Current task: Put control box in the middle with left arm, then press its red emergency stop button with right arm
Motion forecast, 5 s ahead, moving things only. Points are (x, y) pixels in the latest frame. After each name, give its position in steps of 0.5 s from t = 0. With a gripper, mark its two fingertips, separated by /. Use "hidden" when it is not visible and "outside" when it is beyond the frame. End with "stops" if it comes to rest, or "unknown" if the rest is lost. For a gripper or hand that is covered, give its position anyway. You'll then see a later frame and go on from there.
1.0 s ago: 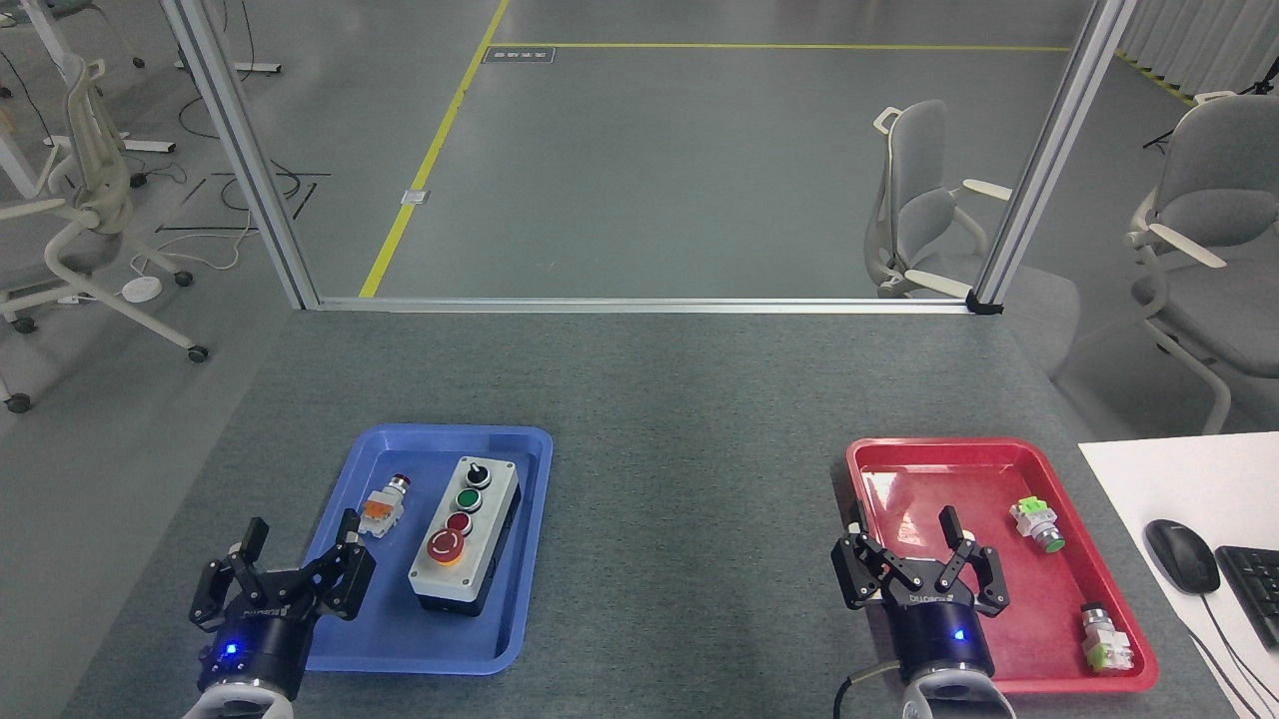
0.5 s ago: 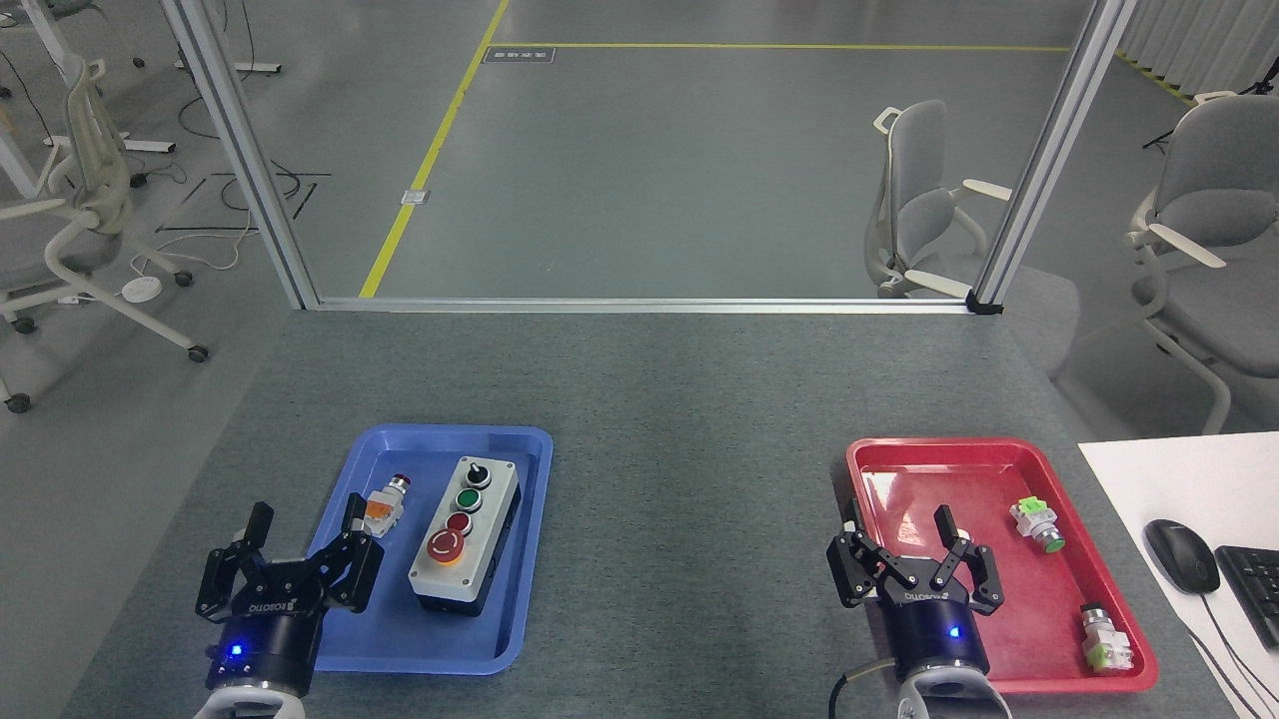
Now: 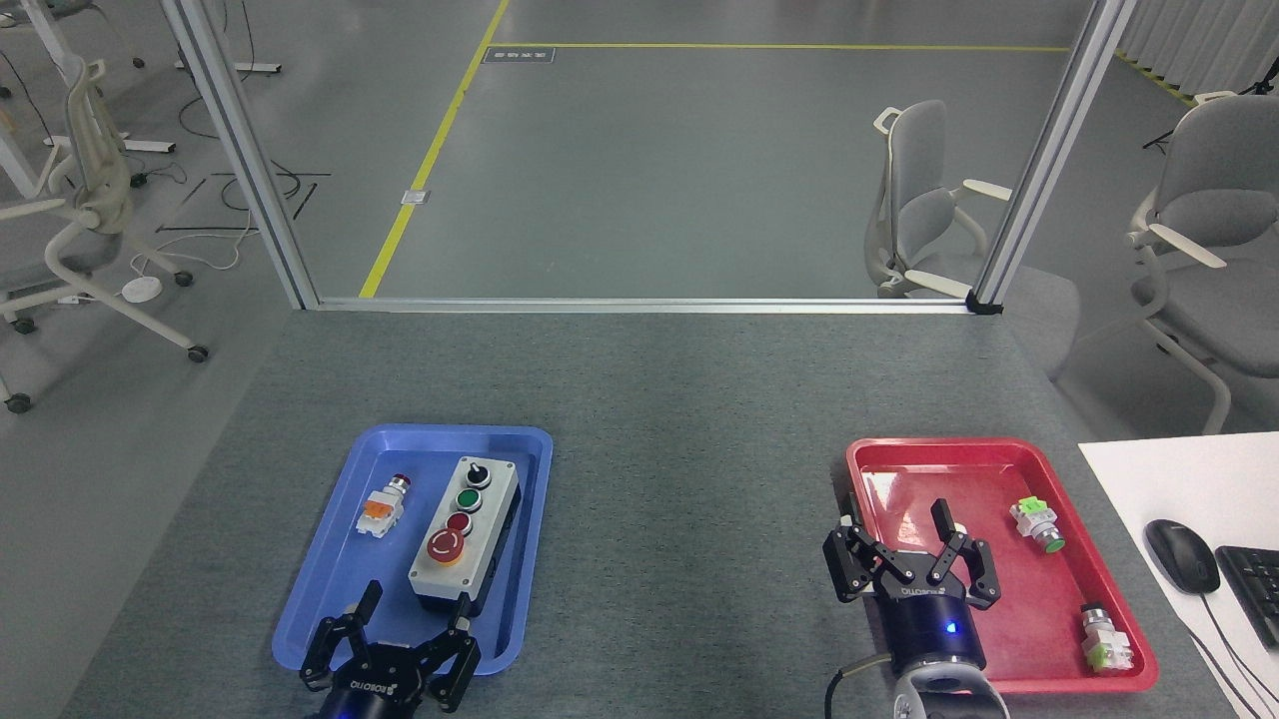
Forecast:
grey control box with buttons: (466, 533) (466, 533) (466, 533) (475, 499) (575, 452) (697, 524) (727, 554) stops
robot's left gripper: (378, 582)/(458, 591) (397, 571)/(473, 578) (423, 548)/(486, 552) (467, 514)/(467, 514) (547, 450)/(547, 450) (703, 535)/(703, 535) (698, 551)/(731, 573) (687, 536)/(754, 580) (550, 556)/(617, 601) (307, 454)/(387, 459) (260, 437)/(342, 423)
robot's right gripper: (930, 499)/(848, 495) (929, 496)/(846, 492) (929, 495)/(847, 491) (929, 494)/(847, 491) (930, 494)/(847, 491) (925, 494)/(843, 492) (917, 495)/(836, 492) (907, 498)/(827, 494) (901, 498)/(826, 495) (825, 493)/(825, 493) (738, 511)/(738, 511)

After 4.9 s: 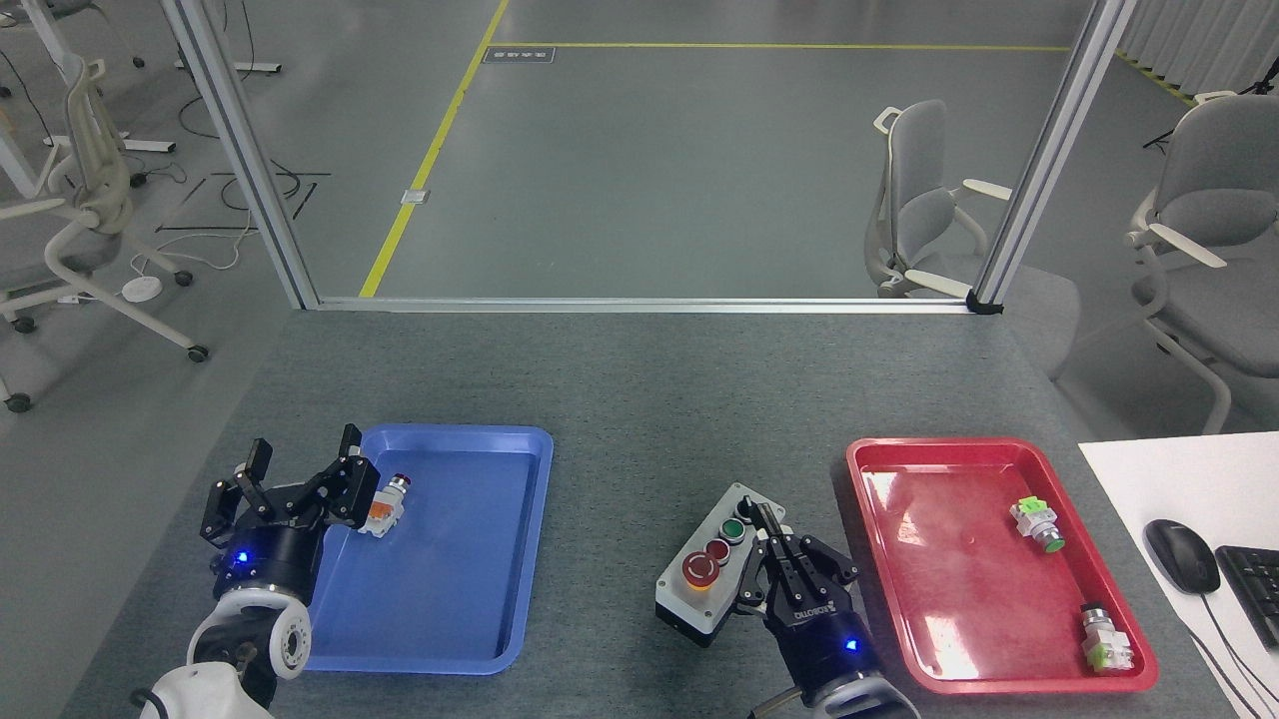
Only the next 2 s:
robot's left gripper: (261, 440)/(343, 426) (261, 427)/(344, 415) (258, 431)/(342, 419) (306, 475)/(385, 465) (349, 499)/(425, 490)
robot's right gripper: (754, 508)/(754, 508) (696, 529)/(696, 529) (673, 560)/(673, 560) (674, 562)/(674, 562) (722, 483)/(722, 483)

